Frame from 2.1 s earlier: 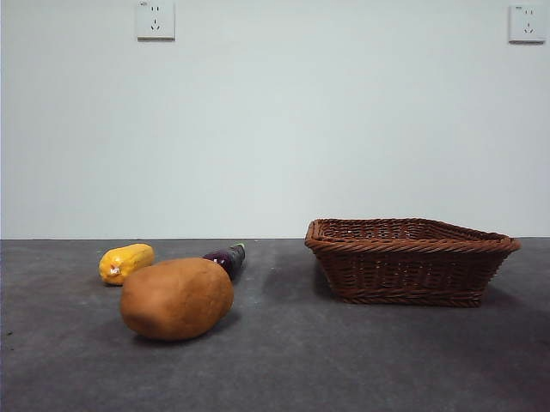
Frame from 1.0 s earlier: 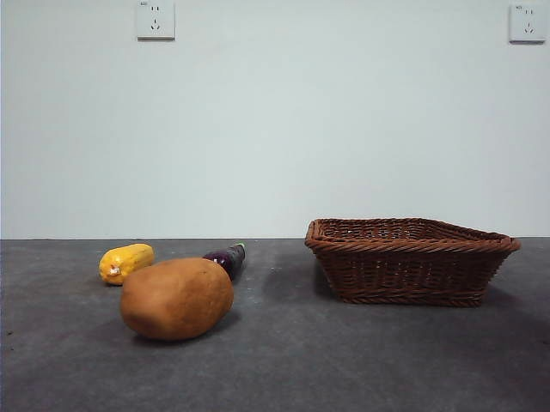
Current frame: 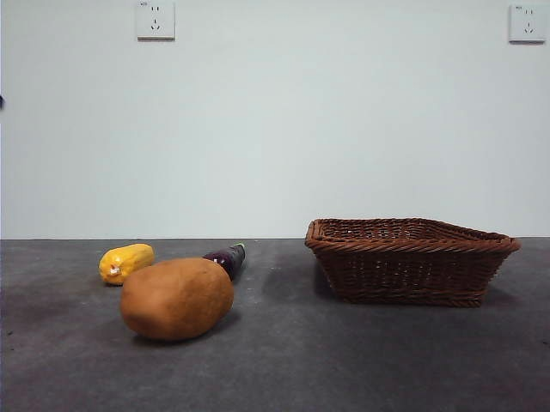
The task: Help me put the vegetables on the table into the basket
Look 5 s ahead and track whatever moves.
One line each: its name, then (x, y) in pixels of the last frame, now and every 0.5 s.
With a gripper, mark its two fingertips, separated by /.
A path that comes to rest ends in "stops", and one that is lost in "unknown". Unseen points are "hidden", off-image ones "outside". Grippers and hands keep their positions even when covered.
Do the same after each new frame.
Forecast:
brown wicker basket: (412, 261) (412, 261) (412, 261) (412, 261) (411, 261) (413, 230) (435, 160) (450, 131) (457, 132) (460, 147) (433, 140)
small yellow squash: (126, 264) (126, 264) (126, 264) (126, 264) (126, 264) (126, 264) (126, 264) (125, 264) (148, 224) (277, 120) (341, 111)
left gripper: outside (0, 201)/(42, 193) (0, 181)/(56, 171) (0, 178)/(57, 166) (0, 169)/(56, 157) (10, 153)/(62, 138) (59, 190)/(117, 178) (96, 245)/(150, 242) (131, 225)/(170, 229) (261, 125)/(303, 117) (322, 109)/(371, 94)
right gripper: outside outside (502, 154)/(541, 184) (453, 174)/(515, 202) (444, 224)/(483, 236) (459, 209)/(469, 207) (482, 132)/(492, 130) (499, 100)/(510, 97) (505, 103)/(515, 99) (510, 116)/(521, 111) (481, 107)/(491, 101)

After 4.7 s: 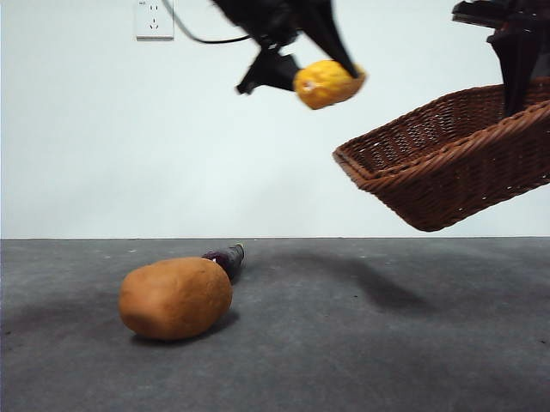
brown wicker basket: (461, 152) (421, 135) (429, 139) (434, 143) (434, 145) (434, 145) (434, 145) (410, 142) (372, 127) (405, 132) (445, 141)
small yellow squash: (329, 84) (345, 123) (347, 147) (347, 160) (346, 161) (346, 161) (346, 161) (320, 155) hidden hidden (364, 155)
large brown potato: (176, 299) (176, 299) (176, 299) (176, 299) (176, 299) (188, 272) (201, 119) (277, 44) (320, 82) (369, 119) (414, 146)
left gripper: (313, 92)/(357, 77) (326, 116)/(376, 100) outside outside (114, 225)/(196, 224) (147, 278)/(223, 296) (166, 135)/(233, 125) (250, 81)/(313, 31) (285, 110)/(362, 72) (223, 97)/(295, 71) (168, 111)/(231, 94)
right gripper: (511, 120)/(522, 114) (468, 101)/(479, 95) (473, 106)/(484, 100) (475, 111)/(486, 104) (474, 114)/(486, 106) (474, 114)/(486, 106) (474, 114)/(486, 106) (447, 109)/(458, 101) (409, 91)/(421, 85) (447, 98)/(458, 93) (490, 109)/(501, 103)

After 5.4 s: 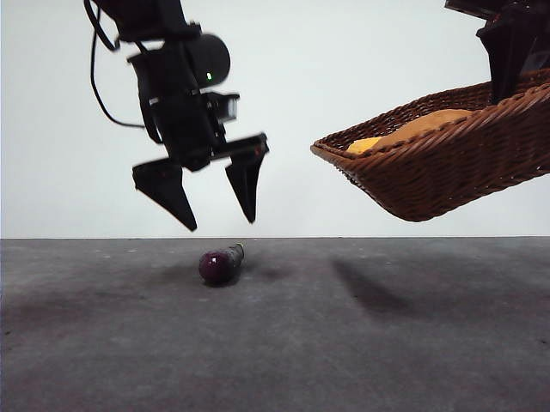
brown wicker basket: (449, 143) (450, 144) (450, 145) (450, 145) (447, 140) (428, 122) (393, 100) (390, 122) (432, 222) (433, 262) (430, 265)
small yellow squash: (370, 156) (371, 157) (373, 157) (373, 157) (367, 154) (361, 150) hidden hidden (373, 245) (361, 249) (357, 250)
large brown potato: (425, 147) (429, 146) (432, 145) (432, 145) (424, 139) (415, 133) hidden (351, 136) (396, 224) (397, 260) (393, 262)
purple eggplant: (222, 264) (221, 265) (219, 266) (218, 265) (248, 152) (303, 19) (345, 11) hidden (434, 235) (424, 248) (421, 252)
left gripper: (193, 230)/(252, 223) (187, 259)/(246, 254) (186, 267)/(241, 263) (193, 273)/(229, 272) (227, 171)/(251, 162) (287, 46)/(310, 22) (323, 53)/(370, 11) outside outside outside outside
right gripper: (499, 113)/(510, 106) (501, 113)/(511, 106) (502, 113)/(513, 106) (503, 112)/(513, 106) (499, 107)/(509, 100) (482, 92)/(493, 87) (448, 76)/(460, 72) (434, 95)/(445, 90) (470, 197)/(480, 191) (472, 243)/(482, 239) outside

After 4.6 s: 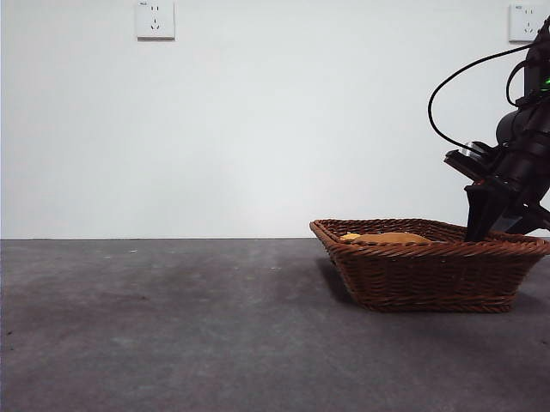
right gripper: (469, 248)/(480, 245) outside outside outside outside outside outside outside (515, 31)/(548, 42) stops

